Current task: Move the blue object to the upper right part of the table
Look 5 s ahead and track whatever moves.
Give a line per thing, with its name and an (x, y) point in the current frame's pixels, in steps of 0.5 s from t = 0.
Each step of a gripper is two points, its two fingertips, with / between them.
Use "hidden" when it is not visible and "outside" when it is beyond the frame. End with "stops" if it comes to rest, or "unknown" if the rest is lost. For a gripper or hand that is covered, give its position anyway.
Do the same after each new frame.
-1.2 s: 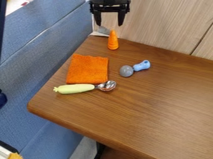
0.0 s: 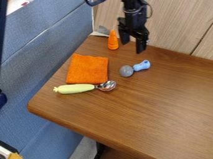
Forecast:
blue-handled gray scoop: (135, 68) (135, 68) (135, 68) (135, 68) (132, 68) (138, 62) (162, 67) (186, 72) (193, 75) (195, 78) (196, 80)
black robot gripper: (124, 44)/(139, 53) (130, 54)/(143, 65) (133, 61)/(142, 68) (134, 66)/(141, 70) (133, 66)/(139, 71) (139, 60)/(146, 64) (160, 65)/(170, 68) (182, 69)/(194, 72) (185, 71)/(201, 75) (183, 73)/(204, 77) (181, 73)/(205, 78)

